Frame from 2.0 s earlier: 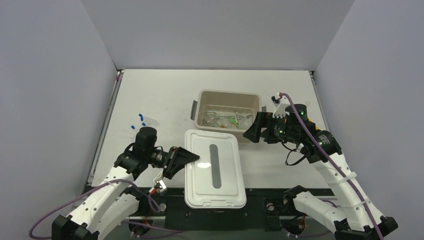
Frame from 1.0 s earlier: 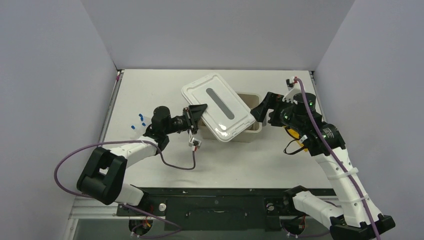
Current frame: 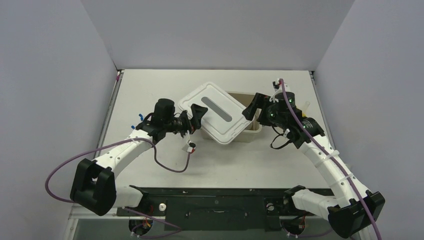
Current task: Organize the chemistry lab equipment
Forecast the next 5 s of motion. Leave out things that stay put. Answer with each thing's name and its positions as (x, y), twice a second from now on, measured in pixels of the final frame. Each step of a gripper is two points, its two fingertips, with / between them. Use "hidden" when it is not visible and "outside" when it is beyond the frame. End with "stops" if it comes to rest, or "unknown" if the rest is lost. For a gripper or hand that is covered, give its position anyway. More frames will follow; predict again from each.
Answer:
white lid with grey stripe: (216, 112) (214, 114) (214, 114) (214, 114) (214, 114) (216, 115) (222, 115) (227, 115) (229, 113) stops
robot's left gripper: (207, 110)/(198, 121) (201, 120)/(190, 133) (193, 94)/(190, 117) (174, 89)/(184, 102) (177, 97)/(187, 105) (183, 103)/(190, 107) (189, 109)/(195, 113) (194, 109)/(200, 115) (196, 113)/(203, 118) (199, 115)/(205, 120) (193, 107)/(203, 114)
robot's right gripper: (243, 112)/(259, 116) (232, 125)/(248, 129) (232, 123)/(247, 125) (236, 122)/(249, 124) (242, 119)/(255, 121) (247, 116)/(257, 118) (253, 111)/(263, 113) (258, 107)/(266, 109) (258, 100)/(265, 102) (256, 95)/(263, 97) (254, 95)/(267, 99)

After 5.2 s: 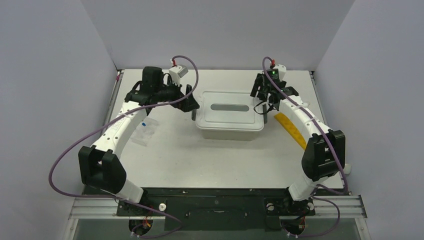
robot's left gripper: (187, 99)/(200, 106) (187, 109)/(199, 109) (194, 110)/(203, 107) (196, 109)/(204, 106) (198, 107)/(205, 107) (199, 106)/(207, 107) (199, 104)/(203, 105) (193, 105)/(204, 108) (187, 102)/(202, 108) (177, 82)/(194, 93) (177, 95)/(193, 105)
robot's right gripper: (255, 93)/(270, 97) (258, 95)/(275, 102) (255, 99)/(270, 106) (253, 102)/(266, 108) (251, 105)/(264, 110) (249, 105)/(262, 110) (247, 105)/(259, 109) (245, 104)/(262, 107) (257, 104)/(272, 112) (253, 106)/(262, 117) (251, 107)/(258, 116)

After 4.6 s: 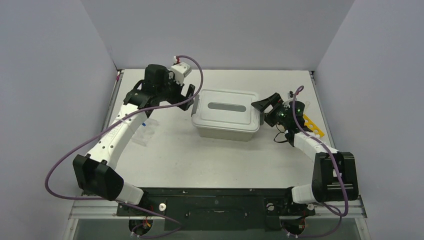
white lid with grey stripe: (227, 110) (226, 110) (226, 110) (225, 110) (222, 108) (213, 105) stops
beige storage bin with grey latches: (227, 115) (226, 115) (226, 115) (225, 115) (222, 113) (213, 111) stops
robot's left gripper: (177, 91)/(194, 101) (176, 96)/(193, 106) (176, 97)/(191, 107) (174, 98)/(190, 108) (173, 98)/(190, 108) (161, 99)/(179, 102) (156, 105)/(174, 106) (155, 107)/(173, 108) (153, 110)/(171, 111) (149, 115)/(167, 115) (142, 123)/(160, 123)
robot's right gripper: (252, 104)/(260, 114) (250, 109)/(258, 117) (252, 112)/(259, 116) (252, 112)/(259, 114) (248, 108)/(255, 109) (251, 98)/(268, 102) (269, 104)/(286, 111) (271, 103)/(289, 109) (284, 108)/(302, 116) (287, 117)/(305, 124) (288, 117)/(306, 125)

